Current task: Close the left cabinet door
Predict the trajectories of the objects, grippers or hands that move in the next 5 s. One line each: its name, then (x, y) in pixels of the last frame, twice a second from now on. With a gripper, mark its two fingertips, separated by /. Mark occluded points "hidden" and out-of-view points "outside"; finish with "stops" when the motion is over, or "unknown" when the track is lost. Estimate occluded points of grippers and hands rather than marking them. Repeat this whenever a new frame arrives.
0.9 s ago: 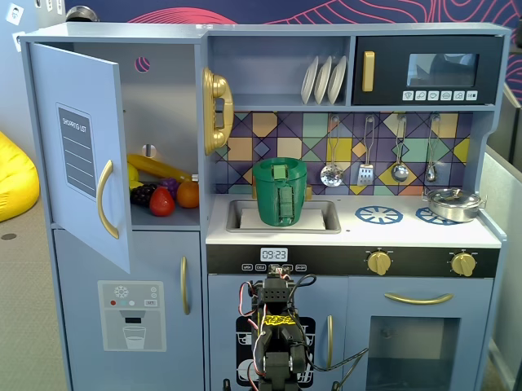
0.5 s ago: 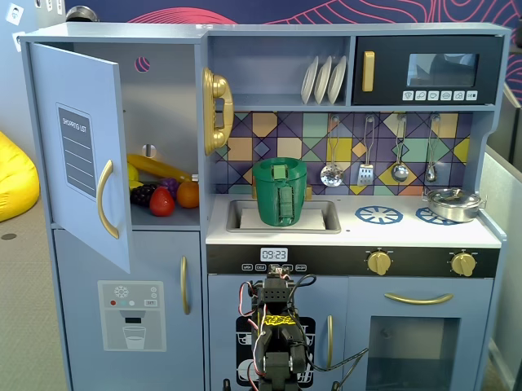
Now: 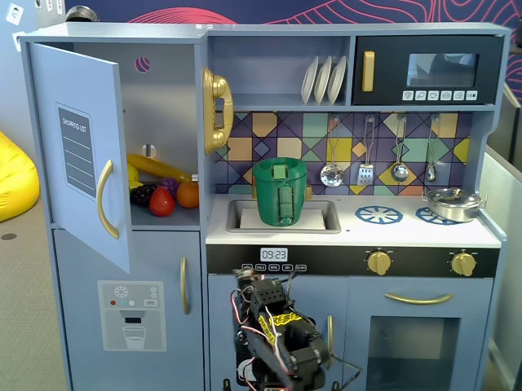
blue cabinet door with shopping list: (82, 151) (82, 151) (82, 151) (82, 151) (83, 150) (98, 146) (117, 137) stops
gripper: (263, 365)/(263, 365) (180, 326)/(180, 326) (126, 297)/(126, 297) (97, 280)/(97, 280) (92, 267)/(92, 267) (117, 248)/(117, 248) (159, 224)/(159, 224) (181, 208)/(181, 208) (207, 246)/(207, 246) (266, 308)/(266, 308) (288, 364)/(288, 364)

